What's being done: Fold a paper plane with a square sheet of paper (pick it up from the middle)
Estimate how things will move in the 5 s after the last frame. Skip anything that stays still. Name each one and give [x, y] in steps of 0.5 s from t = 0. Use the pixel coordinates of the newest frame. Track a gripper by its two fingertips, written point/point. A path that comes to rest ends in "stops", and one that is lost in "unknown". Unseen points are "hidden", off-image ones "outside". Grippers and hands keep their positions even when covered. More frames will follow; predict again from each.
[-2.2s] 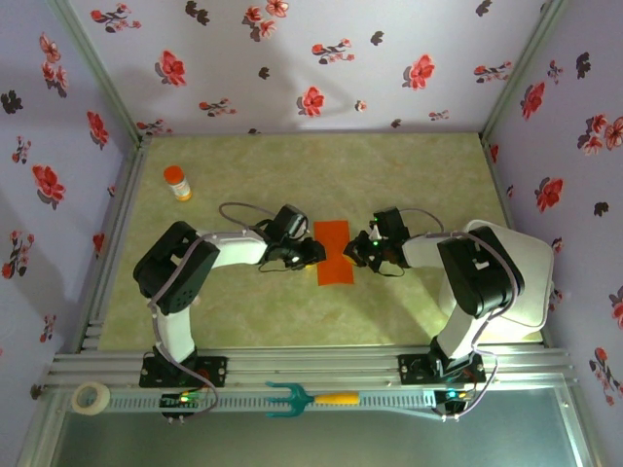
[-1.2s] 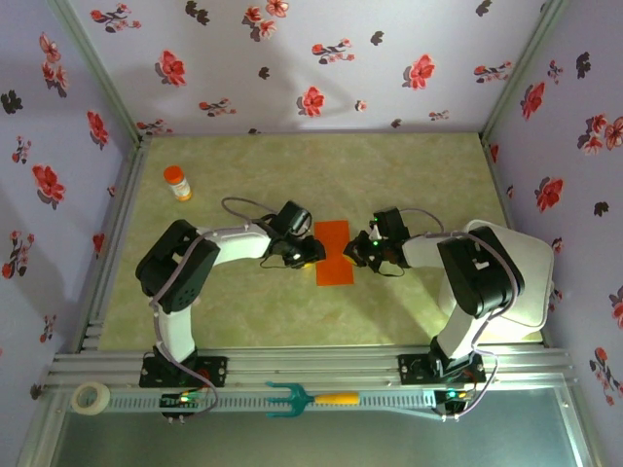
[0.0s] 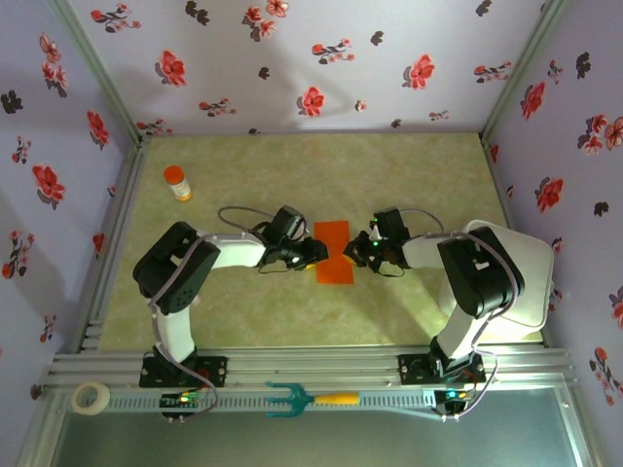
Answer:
orange sheet of paper: [333, 252] [334, 252] [326, 251] [323, 252] [322, 253] [321, 254] [321, 254] [321, 254] [319, 256] [317, 261] [317, 265]
robot's left gripper: [319, 261]/[327, 257] [321, 257]/[325, 255] [316, 255]/[317, 255] [311, 258]/[311, 258] [311, 259]/[311, 259] [311, 259]/[311, 259] [311, 259]/[311, 259] [301, 259]/[308, 254] [285, 247]/[293, 242] [303, 234]/[307, 232] [316, 248]/[319, 247]
robot's right gripper: [344, 255]/[345, 256] [344, 255]/[345, 256] [344, 245]/[352, 251] [313, 292]/[325, 279] [312, 290]/[322, 274] [313, 282]/[319, 273] [315, 278]/[316, 276] [316, 274]/[317, 274] [315, 268]/[316, 268] [308, 280]/[309, 280] [309, 282]/[310, 282]

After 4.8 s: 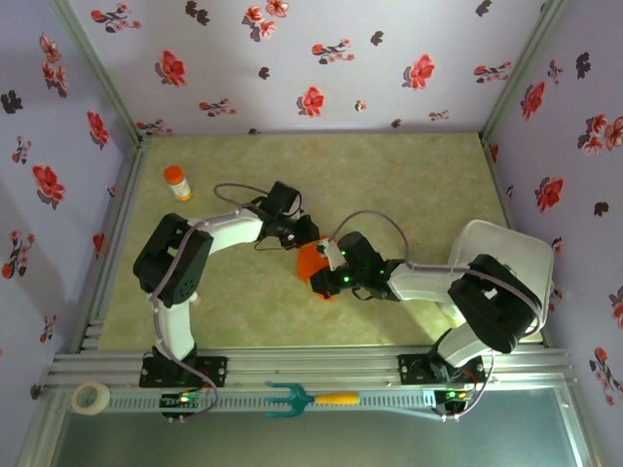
robot's right gripper: [310, 283]/[310, 283] [315, 280]/[315, 280] [325, 277]/[325, 277] stops

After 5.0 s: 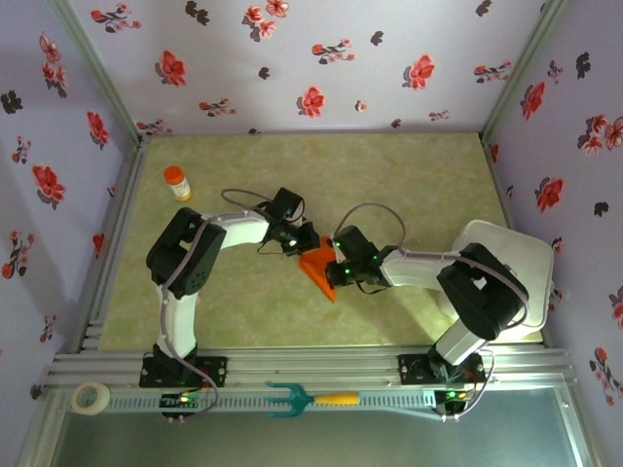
robot's left gripper: [317, 249]/[319, 248] [309, 236]/[315, 234] [311, 260]/[311, 260] [319, 265]/[320, 264] [317, 267]/[318, 267] [314, 272]/[314, 272] stops
robot's right gripper: [330, 275]/[330, 275] [328, 274]/[329, 274] [328, 274]/[328, 274] [328, 274]/[328, 273] [328, 274]/[328, 273] [328, 274]/[328, 274] [325, 261]/[336, 261] [314, 280]/[315, 280] [315, 285]/[315, 285] [319, 290]/[319, 290] [319, 288]/[320, 288]

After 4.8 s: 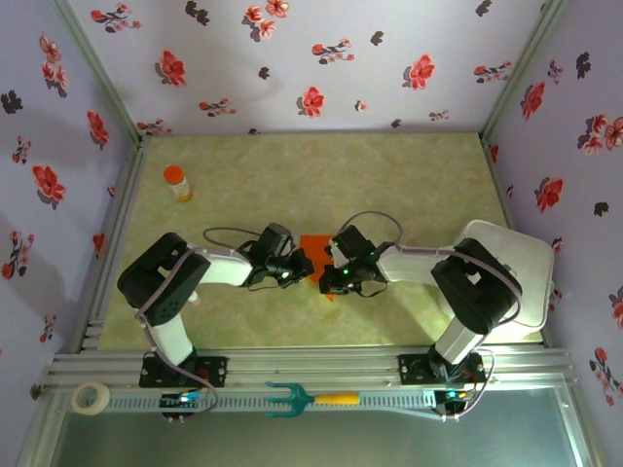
robot's left gripper: [314, 273]/[315, 272] [314, 272]/[315, 272] [314, 272]/[315, 272] [314, 273]/[315, 272] [315, 273]/[315, 272] [315, 272]/[316, 272] [316, 272]/[316, 272] [322, 272]/[322, 272] [317, 275]/[318, 274] [306, 266]/[306, 266] [294, 257]/[294, 257]

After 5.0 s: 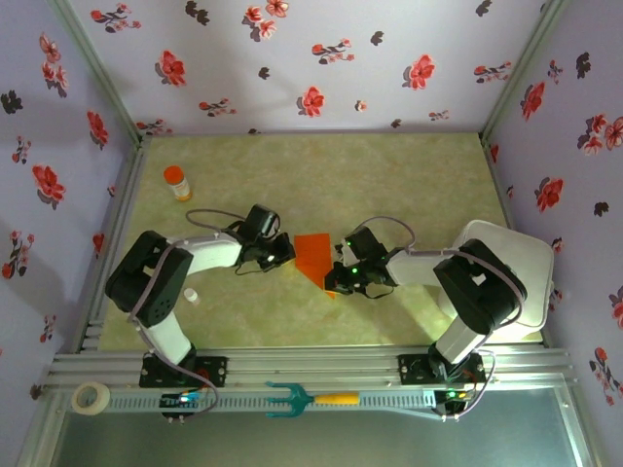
robot's left gripper: [294, 257]/[294, 257] [309, 261]/[309, 261] [310, 265]/[310, 264] [310, 264]/[310, 264] [311, 264]/[311, 264] [313, 266]/[314, 266] [303, 265]/[307, 263] [295, 262]/[301, 259] [306, 260]/[307, 260] [296, 259]/[306, 252] [295, 258]/[306, 249]
robot's right gripper: [326, 289]/[326, 289] [326, 289]/[326, 289] [319, 282]/[320, 282] [320, 287]/[320, 288] [331, 297]/[332, 297] [337, 282]/[341, 283] [334, 271]/[343, 272] [333, 271]/[339, 273] [334, 271]/[336, 271] [335, 268]/[336, 268] [337, 265]/[338, 265]

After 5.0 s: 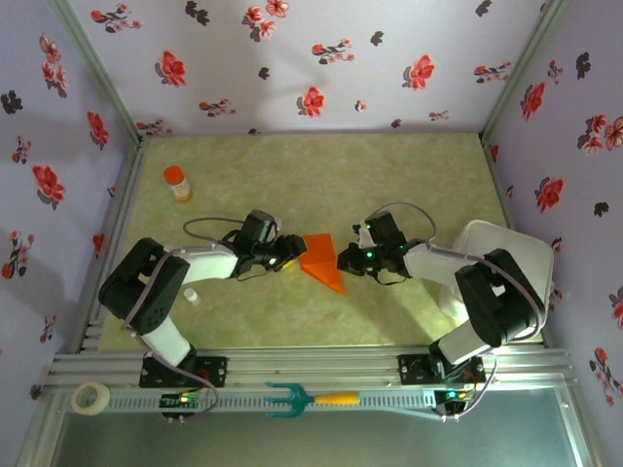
robot's left gripper: [295, 258]/[306, 249] [300, 254]/[308, 247] [306, 247]/[307, 247] [297, 245]/[299, 244] [300, 247]/[303, 244] [304, 247]/[304, 247] stops
robot's right gripper: [337, 265]/[338, 265] [340, 266]/[340, 266] [342, 265]/[349, 268] [342, 269]/[351, 266] [327, 278]/[336, 269] [328, 275]/[338, 265] [333, 281]/[343, 271] [330, 281]/[339, 270] stops

